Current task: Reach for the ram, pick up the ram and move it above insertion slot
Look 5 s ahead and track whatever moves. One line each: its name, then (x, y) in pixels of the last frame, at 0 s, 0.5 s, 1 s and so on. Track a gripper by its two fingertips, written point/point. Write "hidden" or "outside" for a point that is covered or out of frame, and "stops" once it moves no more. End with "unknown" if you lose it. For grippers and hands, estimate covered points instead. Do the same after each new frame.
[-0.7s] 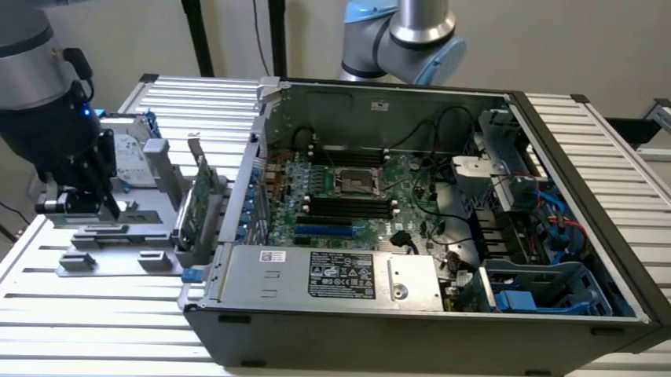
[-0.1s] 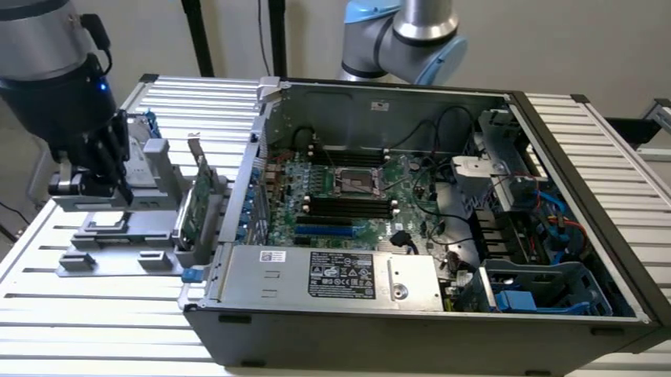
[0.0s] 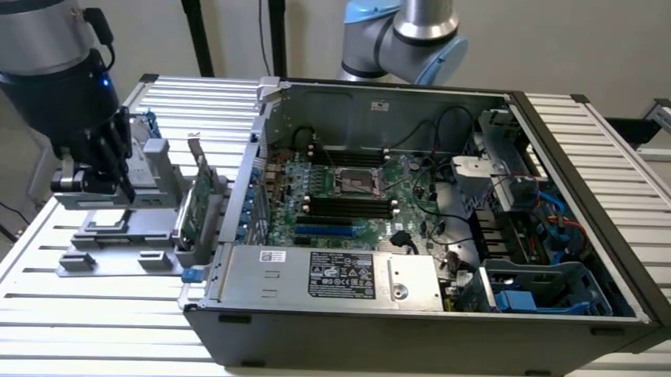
green RAM stick: (117, 198) (125, 187) (133, 176) (143, 165) (156, 161) (172, 159) (188, 157) (203, 155) (218, 151) (231, 146) (241, 139)
gripper: (129, 201)/(129, 203) (141, 188)/(140, 190) (151, 174)/(150, 176) (161, 162)/(160, 164) (175, 159)/(175, 161) (191, 157)/(191, 159) (207, 155)/(207, 156) (223, 153)/(222, 154) (239, 151)/(239, 152) (251, 145)/(251, 147) (260, 138)/(260, 140)

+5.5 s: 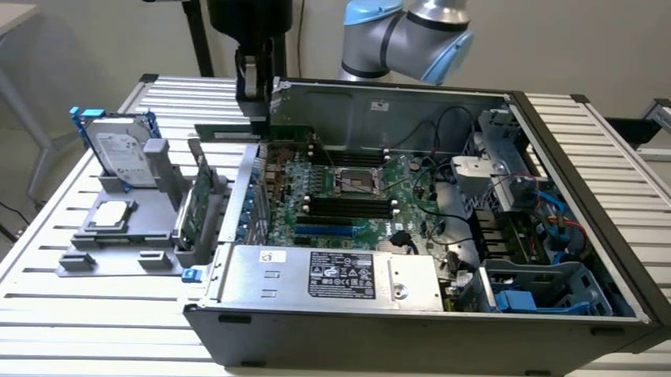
green RAM stick: (253, 133) (269, 130) (288, 131) (306, 132) (324, 136) (341, 140) (347, 140) (351, 139) (353, 137) (355, 134) (356, 132)
gripper: (270, 131)/(270, 133) (284, 128)/(284, 130) (303, 129)/(303, 130) (320, 131)/(321, 132) (338, 135)/(338, 136) (354, 140)/(354, 141) (364, 142)/(364, 143) (365, 138)/(365, 140) (366, 135)/(366, 137) stops

